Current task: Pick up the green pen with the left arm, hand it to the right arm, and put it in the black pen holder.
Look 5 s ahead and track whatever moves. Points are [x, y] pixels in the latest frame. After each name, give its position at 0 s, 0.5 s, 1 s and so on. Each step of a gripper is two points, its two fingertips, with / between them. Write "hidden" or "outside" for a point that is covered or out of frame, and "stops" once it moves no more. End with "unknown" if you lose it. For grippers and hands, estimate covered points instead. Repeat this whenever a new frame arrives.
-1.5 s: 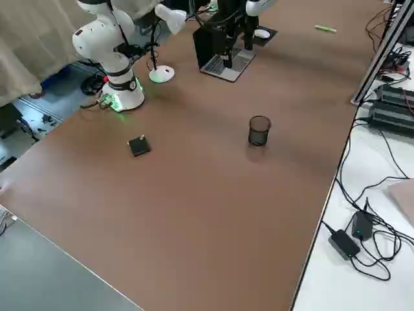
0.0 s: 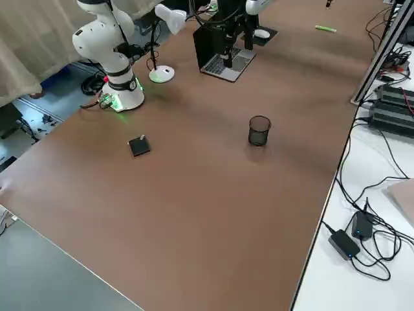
green pen: [326, 29] [326, 29] [326, 29] [326, 29] [334, 17] [339, 6] [335, 0] [319, 0] hidden hidden hidden
robot's left gripper: [327, 4]/outside [320, 25]/[322, 18] [315, 29]/[317, 22] [315, 28]/[316, 26] [323, 21]/[324, 20] [328, 4]/[329, 3] outside outside outside stops
robot's right gripper: [229, 67]/[248, 51] [230, 66]/[248, 50] [230, 66]/[248, 50] [230, 66]/[248, 50] [234, 65]/[252, 49] [241, 66]/[259, 50] [254, 48]/[276, 36] [276, 20]/[301, 7] [288, 7]/outside [288, 5]/outside [290, 6]/outside

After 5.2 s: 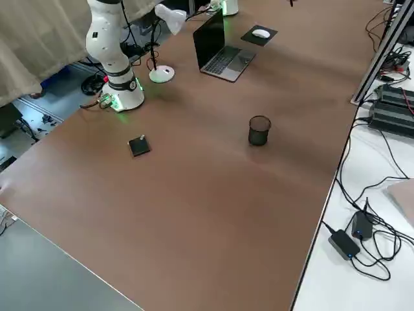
green pen: hidden hidden hidden hidden hidden [300, 21] [291, 56] [283, 85] [278, 103] [273, 116] [269, 119]
robot's left gripper: [295, 1]/[299, 1] [293, 3]/[297, 2] [294, 2]/[298, 2] [294, 1]/[301, 1] outside outside outside outside outside outside outside
robot's right gripper: [292, 6]/outside [294, 4]/outside [295, 6]/[306, 1] [299, 6]/[303, 4] [300, 6]/[304, 4] [304, 21]/[307, 19] [295, 60]/[297, 57] [291, 90]/[292, 87] [286, 107]/[286, 104] [280, 115]/[281, 112] [274, 118]/[275, 115]

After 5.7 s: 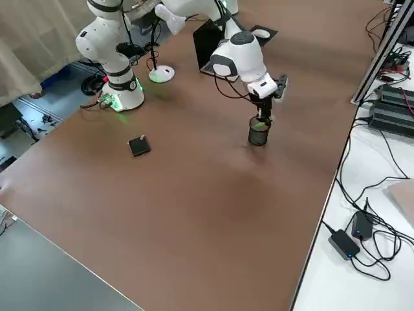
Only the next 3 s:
robot's right gripper: [269, 125]/[269, 121] [273, 125]/[276, 114] [274, 99]/[281, 81] [252, 67]/[262, 50] [238, 51]/[250, 35] [226, 54]/[241, 39] [222, 57]/[238, 42]

